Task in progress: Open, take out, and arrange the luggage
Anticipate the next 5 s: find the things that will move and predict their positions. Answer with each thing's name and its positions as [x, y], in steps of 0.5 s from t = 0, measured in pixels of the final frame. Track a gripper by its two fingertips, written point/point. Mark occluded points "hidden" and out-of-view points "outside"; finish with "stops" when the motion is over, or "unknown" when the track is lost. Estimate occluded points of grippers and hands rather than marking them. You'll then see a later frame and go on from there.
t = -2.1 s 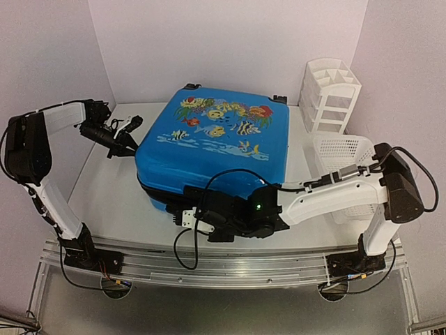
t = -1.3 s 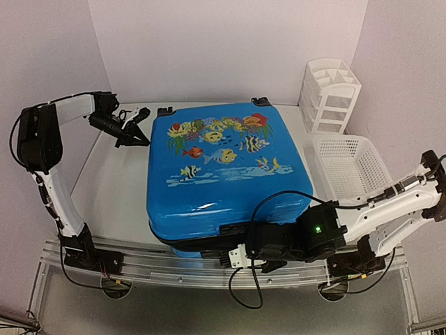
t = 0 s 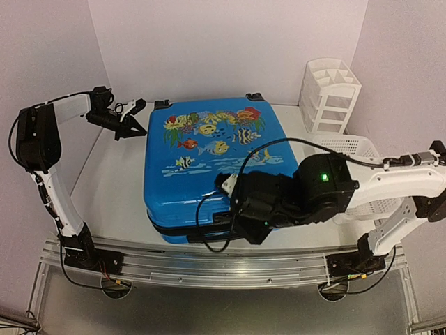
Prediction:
blue fish-print suitcase: [220, 169] [222, 167] [222, 167] [222, 167] [222, 167] [214, 171] [207, 174] stops
left gripper: [147, 133]/[146, 135] [146, 131]/[146, 133] [146, 131]/[146, 133] [146, 131]/[146, 133] [146, 131]/[146, 133] [134, 143]/[133, 145] [126, 153]/[125, 155] stops
right gripper: [232, 224]/[239, 216] [272, 181]/[281, 175] [284, 111]/[292, 106] [260, 77]/[269, 75] [245, 96]/[253, 91] [227, 92]/[234, 87] [214, 87]/[221, 82] [245, 85]/[253, 80] [276, 140]/[283, 134] [286, 201]/[292, 195] [283, 193]/[289, 187]

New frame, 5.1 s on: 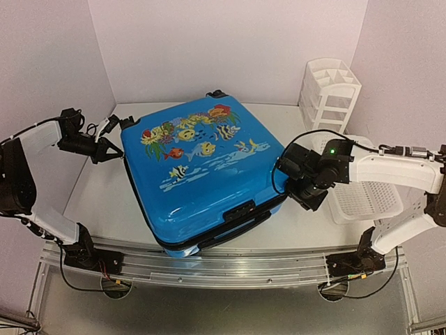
blue fish-print suitcase: [206, 171] [201, 146] [198, 135] [198, 135] [199, 134] [200, 133] [201, 132] [201, 131] [202, 131] [203, 131] [205, 132]
left gripper: [124, 153]/[123, 156] [127, 152]/[127, 155] [130, 149]/[130, 151] [130, 147]/[130, 149] [130, 146]/[130, 148] [130, 144]/[130, 147] [130, 143]/[130, 145] [129, 142]/[129, 144] [129, 140]/[129, 143] [130, 141]/[130, 143] [134, 153]/[133, 155]
right gripper: [282, 191]/[289, 184] [272, 144]/[275, 137] [271, 136]/[270, 128] [259, 153]/[260, 145] [257, 157]/[258, 149] [256, 159]/[257, 152] [255, 160]/[257, 153] [256, 160]/[257, 153] [256, 160]/[257, 153] [260, 159]/[261, 152] [268, 157]/[269, 152]

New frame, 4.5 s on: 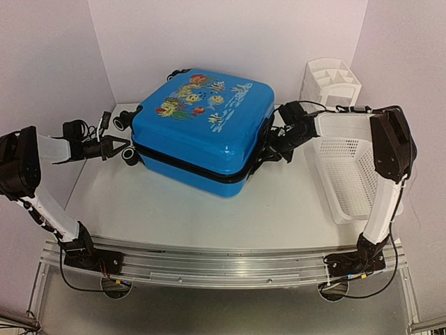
blue fish-print suitcase: [203, 131] [205, 132] [207, 136] [208, 137] [207, 136] [209, 134] [211, 133] [217, 135] [227, 137] [225, 138] [223, 138]
left gripper: [130, 141]/[130, 143] [134, 153]/[134, 156] [137, 163]/[137, 165] [137, 162]/[136, 165] [135, 154]/[135, 157] [138, 144]/[138, 147] [140, 143]/[139, 146] [147, 151]/[147, 153] [158, 162]/[157, 164] [157, 163]/[157, 165] [154, 160]/[154, 163]
right gripper: [260, 159]/[261, 152] [268, 157]/[269, 151] [274, 156]/[274, 150] [276, 156]/[276, 150] [277, 156]/[277, 150] [278, 156]/[278, 150] [291, 129]/[290, 124] [247, 127]/[245, 120] [176, 136]/[170, 127] [158, 149]/[152, 140] [152, 154]/[147, 144]

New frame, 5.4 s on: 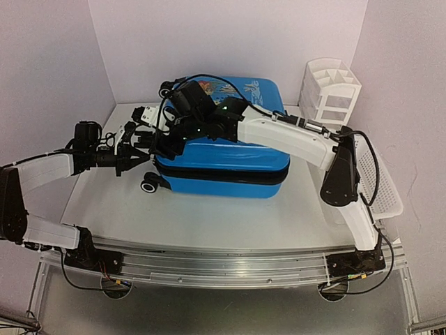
blue fish-print suitcase: [220, 137] [214, 133] [215, 133] [221, 132] [228, 133] [235, 139] stops
left gripper: [151, 156]/[151, 158] [145, 142]/[145, 144] [149, 143]/[149, 145] [156, 144]/[156, 147] [163, 148]/[163, 150] [174, 167]/[174, 170] [176, 177]/[175, 179] stops
right gripper: [153, 153]/[149, 143] [167, 153]/[165, 145] [232, 154]/[230, 147] [273, 144]/[270, 139] [269, 119]/[264, 115] [240, 102]/[234, 99] [181, 119]/[173, 115] [172, 149]/[163, 147] [168, 152]/[155, 150] [167, 156]/[152, 154] [165, 165]/[150, 162]

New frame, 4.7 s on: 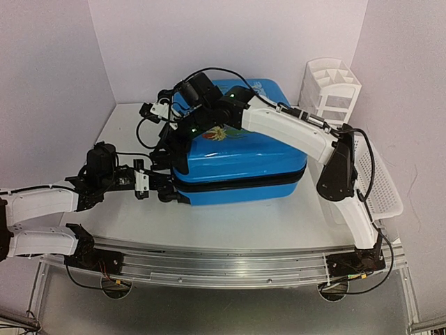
blue fish-print suitcase: [235, 142] [234, 142] [233, 140] [232, 140] [230, 140] [228, 139] [225, 138] [222, 137] [222, 137] [231, 142] [232, 147]
left gripper: [173, 178]/[173, 181] [173, 177]/[173, 180] [171, 175]/[171, 178] [169, 173]/[170, 176] [167, 171]/[168, 174] [162, 166]/[163, 169] [156, 159]/[156, 162] [151, 152]/[151, 155] [153, 150]/[153, 152] [164, 171]/[164, 173] [170, 184]/[170, 186]
right gripper: [166, 158]/[151, 155] [165, 170]/[150, 167] [162, 181]/[150, 174] [160, 179]/[149, 171] [158, 176]/[148, 167] [158, 171]/[149, 161] [159, 163]/[151, 152] [162, 156]/[156, 146] [183, 142]/[179, 134] [247, 110]/[243, 104] [280, 110]/[276, 107]

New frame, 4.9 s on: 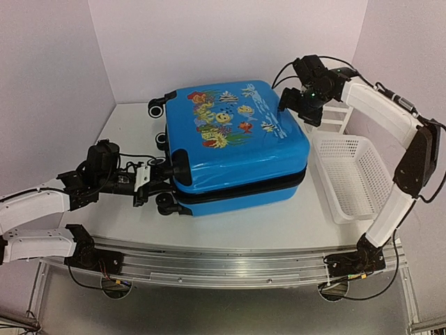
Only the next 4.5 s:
blue fish-print suitcase: [233, 147] [229, 145] [224, 142] [222, 140] [229, 143] [229, 149] stops
left gripper: [172, 186]/[172, 188] [164, 175]/[164, 177] [155, 163]/[156, 166] [152, 157]/[153, 160] [166, 166]/[166, 169] [175, 184]/[175, 186] stops
right gripper: [282, 112]/[278, 108] [270, 106]/[266, 103] [266, 104]/[262, 101] [266, 103]/[261, 100] [266, 100]/[261, 98] [197, 141]/[191, 135] [179, 173]/[172, 166] [167, 183]/[157, 174] [164, 185]/[150, 175] [162, 189]/[147, 178]

